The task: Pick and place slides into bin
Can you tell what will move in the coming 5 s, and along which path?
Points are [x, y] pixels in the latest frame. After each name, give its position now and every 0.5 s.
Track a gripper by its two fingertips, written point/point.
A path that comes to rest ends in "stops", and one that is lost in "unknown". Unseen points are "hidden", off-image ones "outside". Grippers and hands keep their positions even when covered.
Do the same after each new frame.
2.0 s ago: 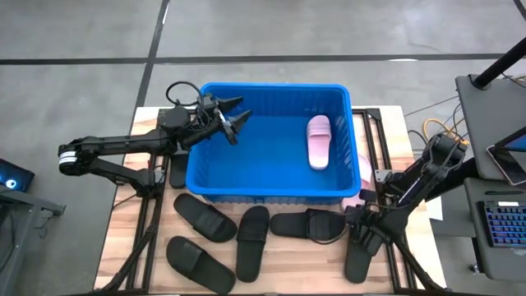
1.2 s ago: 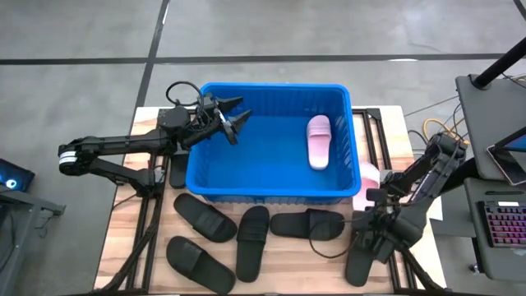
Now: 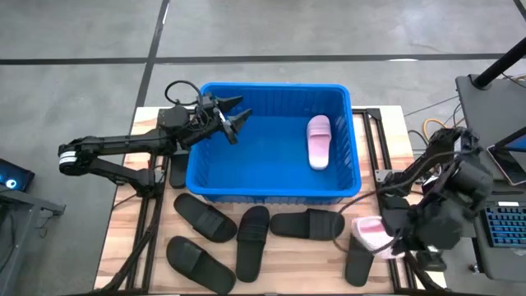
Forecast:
pink slide sandal: [379, 237] [355, 198] [338, 156] [333, 129] [329, 116] [326, 121] [323, 130] [322, 136] stops
robot's left gripper: [243, 97]/[251, 109] [242, 96]/[250, 107] [240, 92]/[248, 104] [239, 91]/[247, 102] [236, 89]/[246, 102] [228, 85]/[238, 98] stops
robot's right gripper: [395, 254]/[394, 253] [383, 225]/[383, 225] [352, 177]/[352, 177] [341, 147]/[341, 147] [329, 133]/[329, 133] [321, 143]/[321, 142] [323, 145]/[323, 145] [325, 154]/[325, 154] [322, 157]/[322, 157] [321, 158]/[321, 154] [322, 166]/[323, 157]

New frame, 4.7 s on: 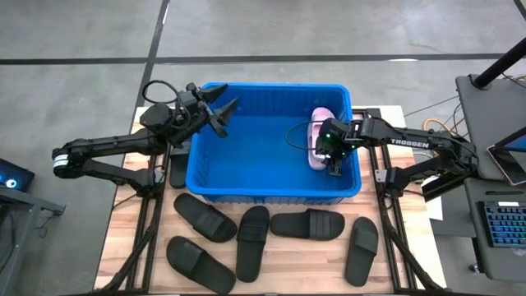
robot's left gripper: [227, 85]/[237, 98] [227, 85]/[237, 98] [227, 85]/[237, 98] [227, 85]/[237, 98] [227, 84]/[234, 96] [229, 88]/[232, 100] [251, 112]/[249, 126] [253, 133]/[251, 148] [223, 126]/[222, 142] [215, 112]/[219, 130] [223, 115]/[228, 133]
robot's right gripper: [321, 163]/[322, 155] [322, 166]/[323, 156] [315, 157]/[316, 146] [297, 141]/[300, 131] [295, 141]/[294, 128] [317, 131]/[315, 118] [337, 129]/[335, 117] [332, 124]/[331, 114] [314, 128]/[315, 118] [324, 160]/[325, 151] [344, 212]/[349, 204]

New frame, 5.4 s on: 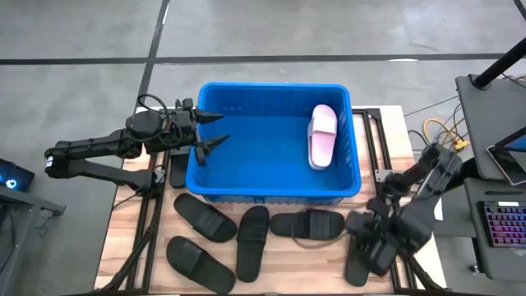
robot's right gripper: [353, 241]/[357, 231] [358, 256]/[362, 246] [356, 256]/[359, 246] [356, 254]/[358, 246] [361, 251]/[361, 251] [359, 249]/[359, 249] [358, 242]/[360, 238] [358, 252]/[362, 243] [360, 246]/[363, 236] [361, 240]/[364, 231] [369, 237]/[369, 237]

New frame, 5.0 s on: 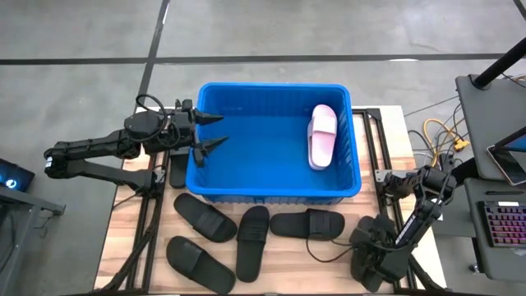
black slide sandal: [364, 248] [359, 255] [359, 231] [351, 209] [317, 184] [299, 144] [292, 133] [296, 138] [298, 140] stops
robot's left gripper: [223, 118]/[227, 136] [223, 118]/[227, 136] [223, 118]/[227, 136] [223, 117]/[227, 135] [222, 116]/[226, 134] [219, 113]/[224, 131] [215, 99]/[224, 114] [219, 100]/[229, 115] stops
robot's right gripper: [369, 237]/[369, 237] [363, 245]/[363, 245] [346, 204]/[346, 204] [338, 184]/[338, 184] [308, 162]/[308, 162] [298, 124]/[298, 124] [288, 116]/[288, 116] [291, 121]/[291, 121] [293, 126]/[293, 126] [293, 128]/[294, 127] [294, 133]/[294, 124]

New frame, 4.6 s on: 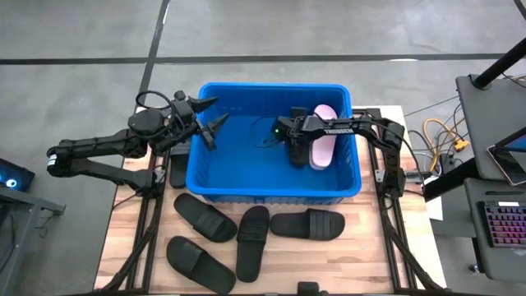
robot's left gripper: [218, 98]/[228, 113] [218, 98]/[228, 113] [221, 102]/[230, 117] [220, 101]/[229, 116] [219, 100]/[229, 115] [220, 101]/[229, 116] [222, 106]/[231, 122] [216, 110]/[226, 124] [226, 92]/[234, 105] [202, 89]/[210, 103] [182, 109]/[190, 123]
robot's right gripper: [293, 129]/[293, 127] [295, 134]/[295, 123] [292, 137]/[293, 126] [276, 123]/[278, 113] [313, 133]/[312, 127] [329, 144]/[328, 143] [342, 144]/[342, 144] [342, 144]/[342, 144] [342, 141]/[342, 141] stops

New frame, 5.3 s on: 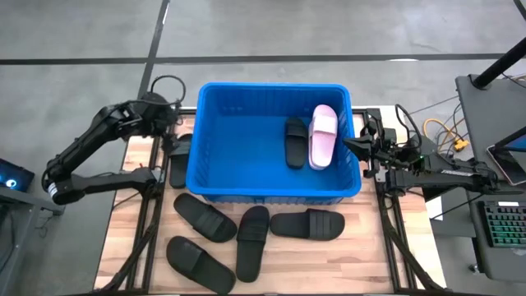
black slide sandal: [182, 160] [182, 160] [182, 160] [182, 160] [182, 160] [183, 158] [181, 157] [176, 151] [171, 133] [185, 118] [225, 113]
robot's left gripper: [168, 122]/[176, 135] [168, 143]/[172, 157] [175, 150]/[178, 163] [178, 146]/[180, 159] [182, 144]/[185, 156] [185, 147]/[186, 154] [180, 150]/[180, 151] [171, 139]/[171, 139] [166, 122]/[166, 122] [164, 94]/[164, 94] [214, 89]/[214, 89]

